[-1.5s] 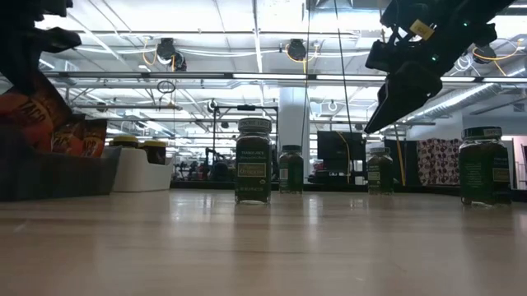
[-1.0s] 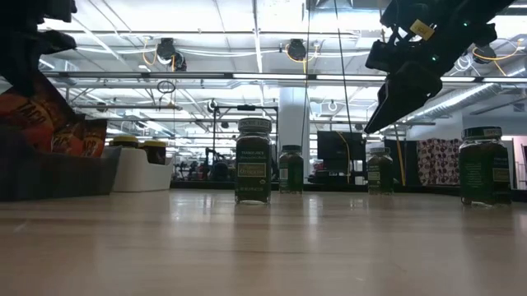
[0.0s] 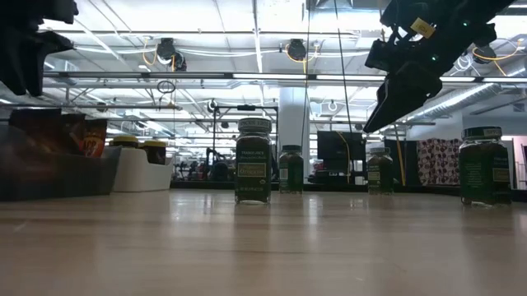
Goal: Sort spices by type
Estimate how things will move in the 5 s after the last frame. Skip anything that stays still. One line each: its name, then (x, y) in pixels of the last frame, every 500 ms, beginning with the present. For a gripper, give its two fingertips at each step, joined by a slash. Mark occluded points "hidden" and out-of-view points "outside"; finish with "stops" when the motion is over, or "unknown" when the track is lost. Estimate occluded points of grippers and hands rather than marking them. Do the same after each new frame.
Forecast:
red taco seasoning packet: (36, 141) (37, 142) (38, 142) (39, 142) (38, 142) (37, 146) (36, 148) (24, 144) stops
robot's left gripper: (38, 97)/(22, 96) (73, 53)/(61, 44) (66, 107)/(60, 106) (84, 140)/(75, 142) (54, 131)/(46, 132) (49, 139)/(41, 142) (60, 145)/(52, 148) (55, 154)/(44, 160) (60, 163)/(48, 169) (47, 166)/(46, 166) (58, 133)/(58, 133)

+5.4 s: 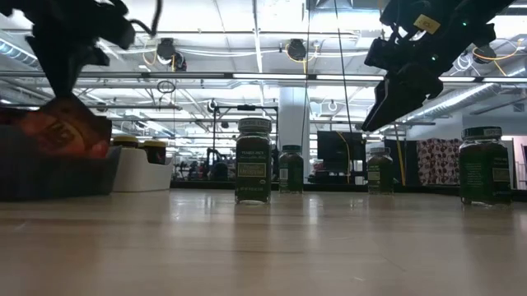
red taco seasoning packet: (61, 134) (16, 125) (8, 131) (8, 136) stops
robot's left gripper: (62, 101)/(62, 101) (2, 88)/(2, 88) outside outside outside outside outside outside/(2, 65) (11, 80)/(21, 72) (10, 101)/(18, 99) (5, 119)/(12, 119)

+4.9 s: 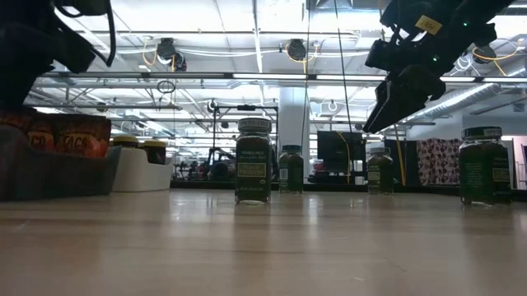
red taco seasoning packet: (4, 136) (4, 137) (7, 137) (21, 138) stops
robot's left gripper: (2, 114)/(9, 114) (0, 123)/(4, 123) outside (26, 124)/(26, 124) (32, 124)/(31, 124) (41, 125)/(32, 124) (31, 118)/(20, 116) (66, 48)/(58, 40) outside (247, 80)/(246, 80) (274, 88)/(275, 88)

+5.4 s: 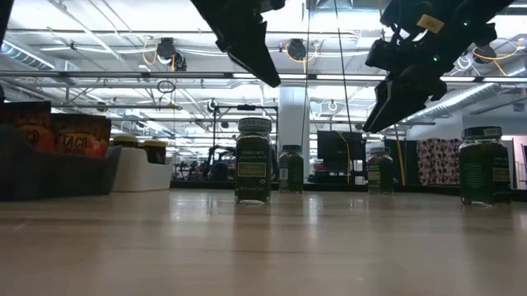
green-labelled oregano jar: (254, 161) (254, 161) (254, 161) (254, 161) (234, 142) (200, 111) hidden hidden hidden hidden hidden
robot's left gripper: (277, 86)/(279, 85) (276, 88)/(279, 86) (276, 121)/(285, 121) (264, 142)/(270, 143) (264, 142)/(268, 143) (242, 123)/(240, 115) (147, 21)/outside outside outside outside outside
robot's right gripper: (370, 132)/(365, 131) (370, 132)/(365, 131) (371, 133)/(365, 131) (371, 133)/(366, 131) (370, 132)/(365, 131) (371, 133)/(366, 131) (370, 132)/(365, 131) (369, 131)/(365, 130) (369, 131)/(364, 130) (364, 127)/(361, 128) (352, 120)/(357, 119)

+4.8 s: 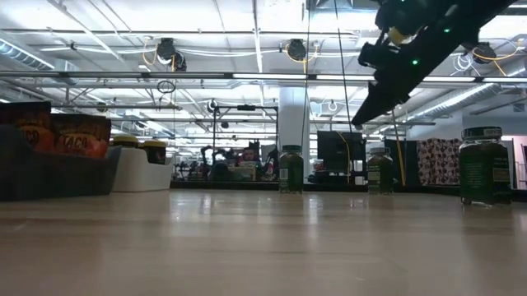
green-labelled oregano jar: (380, 171) (380, 171) (380, 171) (380, 171) (380, 171) (380, 171) (380, 171) (372, 151) (334, 113) (273, 105) (207, 119)
robot's left gripper: outside outside outside outside (119, 11)/outside (141, 31)/(167, 13) (141, 33)/(166, 14) (140, 34)/(165, 15) (137, 38)/(162, 18) (137, 39)/(161, 18) (132, 42)/(154, 21)
robot's right gripper: (352, 124)/(356, 123) (352, 111)/(359, 113) (359, 116)/(367, 117) (369, 121)/(380, 123) (369, 147)/(380, 150) (373, 153)/(385, 155) (375, 155)/(384, 156) (376, 145)/(382, 147) (344, 76)/(343, 88) (268, 27)/(263, 49) (200, 66)/(200, 85)

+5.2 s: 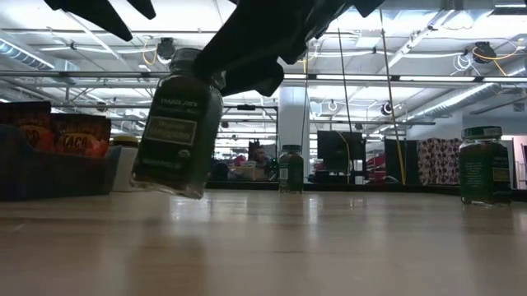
green-labelled oregano jar: (180, 125) (184, 134) (188, 143) (189, 146) (189, 146) (188, 138) (186, 128) (184, 118) hidden hidden hidden
robot's left gripper: (132, 42)/(154, 21) (132, 42)/(155, 21) (183, 5)/outside (217, 49)/(236, 10) (212, 92)/(224, 69) (213, 116)/(228, 99) (213, 119)/(225, 104) (211, 99)/(218, 83) (34, 6)/outside outside outside
robot's right gripper: (205, 72)/(204, 92) (210, 67)/(208, 97) (263, 26)/(257, 45) (368, 24)/(353, 52) (379, 25)/(361, 52) stops

